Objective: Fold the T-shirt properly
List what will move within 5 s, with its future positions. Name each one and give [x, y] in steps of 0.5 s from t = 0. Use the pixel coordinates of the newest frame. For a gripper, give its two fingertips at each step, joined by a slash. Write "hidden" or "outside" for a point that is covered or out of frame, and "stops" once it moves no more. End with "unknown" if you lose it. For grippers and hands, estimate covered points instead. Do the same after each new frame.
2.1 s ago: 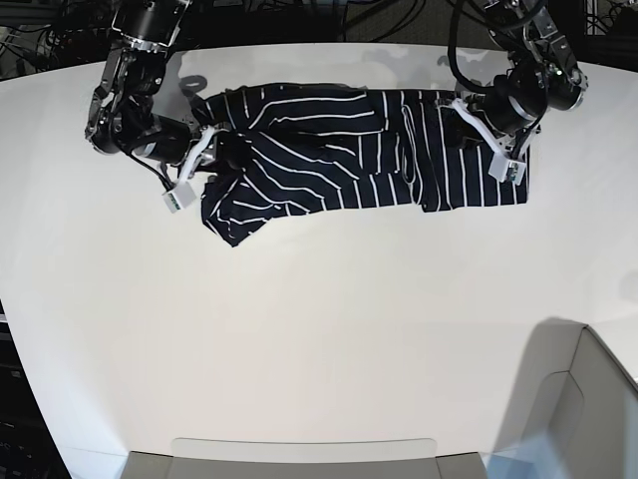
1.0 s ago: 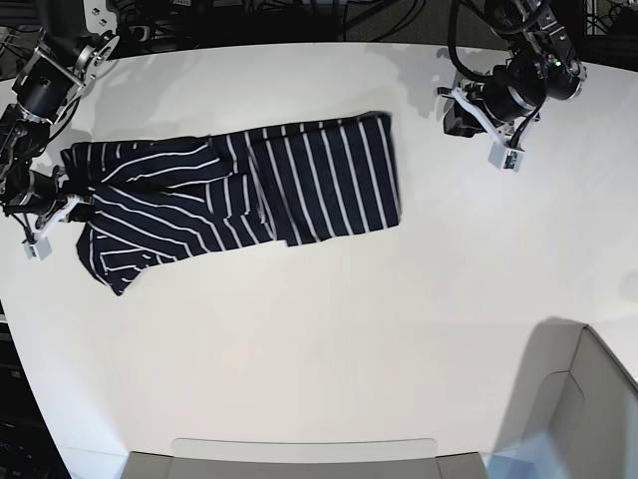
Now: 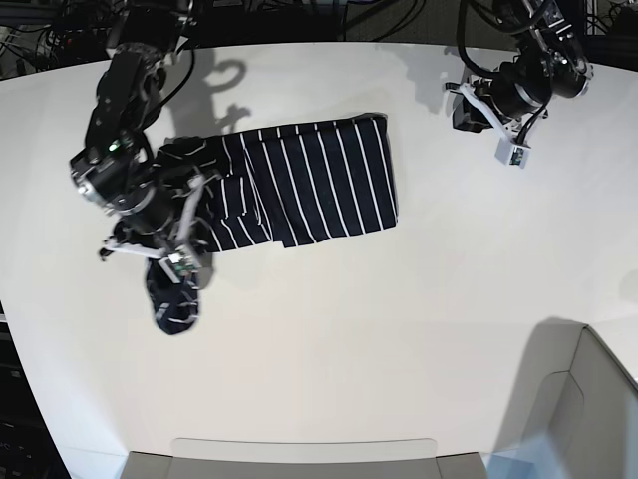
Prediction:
navy T-shirt with white stripes: [273, 194] [294, 191] [307, 189] [308, 188] [309, 186] [310, 186] [310, 186] [315, 181] [327, 171] [327, 171] [331, 204]
left gripper: [187, 263]/[178, 267] [293, 136]/[261, 216] [355, 57]/[313, 176] [350, 51]/[318, 153] [345, 46]/[324, 131] [325, 80]/[307, 153] [283, 175]/[258, 243] [251, 207]/[216, 278] [234, 145]/[184, 232] [253, 207]/[209, 276] [294, 118]/[262, 202]
right gripper: [453, 122]/[459, 130] [468, 121]/[474, 128] [476, 120]/[482, 128] [473, 122]/[479, 130] [470, 123]/[476, 131] [438, 121]/[443, 130] [364, 115]/[367, 124] [344, 146]/[348, 155] [408, 233]/[414, 241] [298, 101]/[300, 111] [359, 163]/[363, 173]

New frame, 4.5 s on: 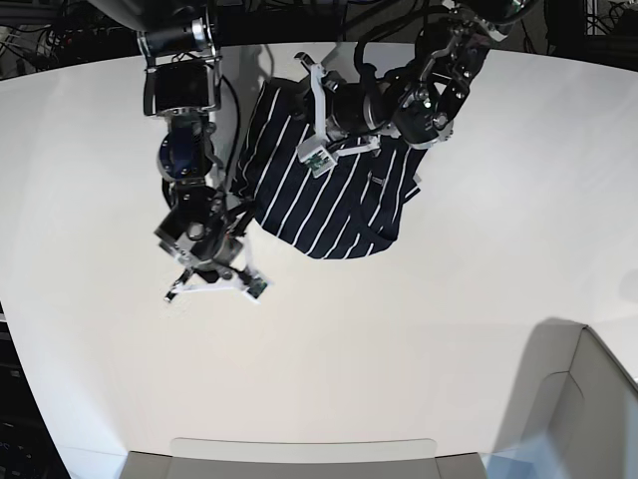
navy T-shirt with white stripes: [327, 171] [331, 204] [334, 231] [333, 229] [331, 235] [397, 247] [451, 245] [459, 237] stops
left gripper: [253, 207]/[209, 276] [294, 118]/[262, 202] [303, 65]/[277, 157] [186, 157]/[134, 231] [173, 147]/[115, 234] [174, 148]/[115, 235] [176, 150]/[117, 238] [185, 138]/[129, 225] [201, 91]/[149, 174] outside outside
right gripper: [298, 101]/[300, 111] [359, 163]/[363, 173] [397, 216]/[403, 226] [344, 228]/[352, 235] [330, 228]/[338, 234] [406, 245]/[414, 250] [479, 247]/[487, 252] [512, 221]/[520, 224] [517, 167]/[524, 169] outside outside

